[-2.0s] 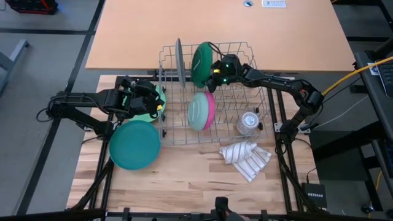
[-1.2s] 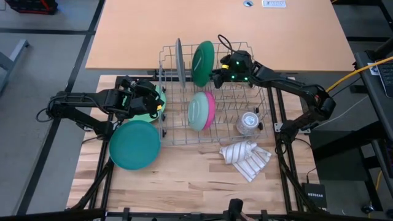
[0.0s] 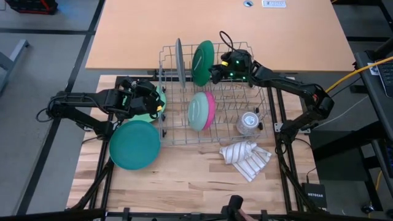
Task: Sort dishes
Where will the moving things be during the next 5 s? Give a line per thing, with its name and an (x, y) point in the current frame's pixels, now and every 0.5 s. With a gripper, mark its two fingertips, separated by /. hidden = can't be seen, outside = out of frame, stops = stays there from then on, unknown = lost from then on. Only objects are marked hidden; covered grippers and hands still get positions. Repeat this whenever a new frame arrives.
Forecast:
robot's left gripper: (150, 82)/(156, 86) (150, 82)/(156, 87) (150, 82)/(156, 87) (150, 83)/(156, 88) (150, 83)/(156, 88) (149, 82)/(154, 86) (138, 83)/(143, 87) (135, 77)/(140, 79) (138, 81)/(142, 84) (138, 84)/(142, 87) (139, 86)/(142, 88)
robot's right gripper: (209, 69)/(212, 67) (207, 65)/(211, 62) (211, 62)/(215, 60) (207, 65)/(211, 63) (203, 73)/(205, 71) (200, 69)/(202, 68) (200, 73)/(200, 73) (200, 75)/(200, 75) (200, 77)/(201, 77) stops

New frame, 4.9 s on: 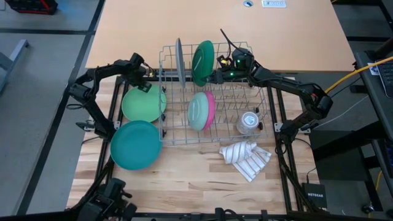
light green plate: (144, 103) (146, 103) (149, 102) (150, 100) (151, 98) (152, 97) (153, 95) (154, 95) stops
dark green plate: (203, 63) (205, 63) (208, 62) (210, 62) (210, 61) (212, 61) (213, 60) (215, 61) stops
wire dish rack: (212, 94) (215, 93) (217, 93) (219, 92) (219, 91) (220, 91) (221, 90) (222, 90) stops
grey plate: (181, 63) (183, 62) (185, 62) (187, 61) (188, 60) (189, 59) (191, 58) (192, 59) stops
pale blue bowl: (198, 112) (200, 111) (203, 110) (204, 109) (204, 109) (205, 108) (206, 107) (207, 107) stops
pink bowl: (206, 110) (209, 110) (211, 109) (212, 108) (213, 107) (213, 107) (214, 106) (216, 106) stops
clear plastic cup: (247, 123) (250, 123) (252, 123) (253, 123) (253, 122) (254, 122) (254, 122) stops
robot's left gripper: (139, 86)/(143, 88) (139, 88)/(140, 89) (138, 88)/(138, 88) (137, 88)/(137, 88) (135, 86)/(135, 86) (136, 85)/(136, 85) (137, 83)/(137, 83) stops
robot's right gripper: (201, 79)/(202, 79) (201, 79)/(202, 79) (200, 76)/(202, 76) (202, 69)/(204, 69) (203, 67)/(205, 67) (203, 68)/(206, 68) (204, 72)/(207, 72) (205, 73)/(208, 73) (205, 79)/(208, 80) stops

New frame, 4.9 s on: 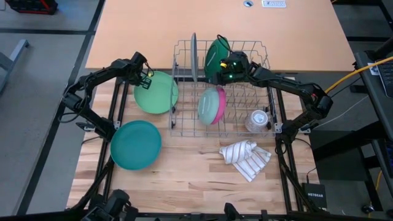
light green plate: (156, 92) (159, 97) (151, 88) (150, 83) (150, 72) (157, 75) (162, 79) (166, 85) (170, 89) (173, 90) (173, 95)
wire dish rack: (224, 89) (227, 96) stops
pale blue bowl: (209, 106) (211, 114) stops
pink bowl: (217, 105) (220, 113) stops
clear plastic cup: (256, 121) (261, 130) stops
robot's left gripper: (138, 83)/(138, 83) (143, 82)/(143, 82) (134, 74)/(134, 74) (133, 69)/(133, 69) (129, 58)/(129, 58) (133, 56)/(133, 56) (141, 63)/(141, 63) (146, 67)/(146, 67) (148, 70)/(149, 70) (151, 64)/(154, 70) (155, 68)/(158, 76)
robot's right gripper: (205, 81)/(208, 81) (204, 82)/(207, 82) (204, 81)/(206, 82) (193, 77)/(194, 77) (194, 70)/(196, 70) (194, 70)/(196, 70) (190, 79)/(192, 77) stops

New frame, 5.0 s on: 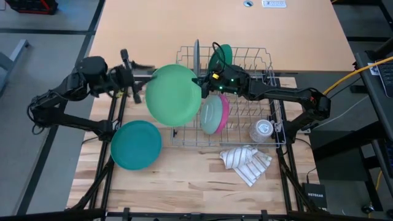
light green plate: (173, 95) (175, 100) (176, 105) (178, 110) (178, 108) (176, 105) (173, 104) (171, 103) (171, 103) (171, 104) (172, 106)
robot's left gripper: (155, 68)/(158, 76) (155, 111)/(153, 118) (157, 118)/(154, 124) (161, 122)/(158, 127) (160, 125)/(159, 126) stops
robot's right gripper: (192, 79)/(193, 79) (193, 84)/(193, 84) (193, 93)/(193, 92) (194, 98)/(194, 98) (194, 97)/(194, 97) (190, 93)/(192, 90) (193, 83)/(196, 79) (196, 96)/(195, 91) (192, 118)/(192, 110) (190, 124)/(190, 116) (188, 128)/(188, 124)

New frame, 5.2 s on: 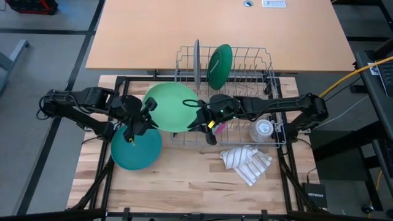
light green plate: (173, 107) (176, 114) (177, 104) (178, 88) (192, 56) (224, 35) (253, 41) (255, 57) (252, 57) stops
robot's left gripper: (158, 125)/(158, 125) (162, 118)/(160, 122) (170, 105)/(168, 112) (164, 87)/(165, 94) (149, 77)/(152, 82) (155, 90)/(156, 95) (159, 95)/(160, 99) stops
robot's right gripper: (188, 130)/(188, 128) (188, 134)/(188, 133) (184, 125)/(184, 125) (182, 110)/(182, 110) (191, 76)/(191, 76) (219, 44)/(219, 44) (248, 48)/(249, 48) (245, 64)/(246, 64) (251, 59)/(252, 59) (257, 50)/(257, 50) (258, 54)/(257, 55)

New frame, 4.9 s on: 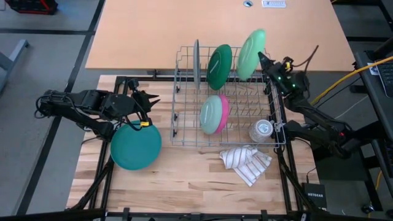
light green plate: (251, 55) (250, 59) (247, 62) (244, 64) (240, 66) (239, 62) (238, 57) (236, 56) stops
dark green plate: (219, 67) (219, 67) (219, 66) (218, 64) (218, 62) (217, 61) (217, 61) (216, 60) stops
wire dish rack: (227, 97) (227, 97) (226, 96) (226, 94) (226, 92) (226, 91) (226, 91) (224, 90) (223, 89) stops
grey plate: (196, 64) (196, 64) (196, 63) (195, 62) (195, 60) (195, 60) (194, 59) (194, 58) stops
pale blue bowl: (211, 115) (211, 115) (211, 113) (212, 111) (212, 109) (212, 108) (211, 108) (209, 106) stops
pink bowl: (220, 114) (220, 114) (220, 113) (220, 110) (220, 108) (220, 107) (220, 107) (218, 106) stops
clear plastic cup: (261, 131) (261, 131) (261, 129) (261, 126) (261, 123) (261, 122) (261, 122) (259, 121) (258, 121) stops
robot's right gripper: (259, 52)/(259, 52) (259, 58)/(259, 58) (256, 62)/(256, 62) (250, 63)/(250, 63) (246, 64)/(246, 64) (247, 61)/(247, 61) (242, 56)/(242, 56) (239, 55)/(239, 55) (237, 59)/(237, 59) (238, 58)/(238, 58) (236, 61)/(236, 61)

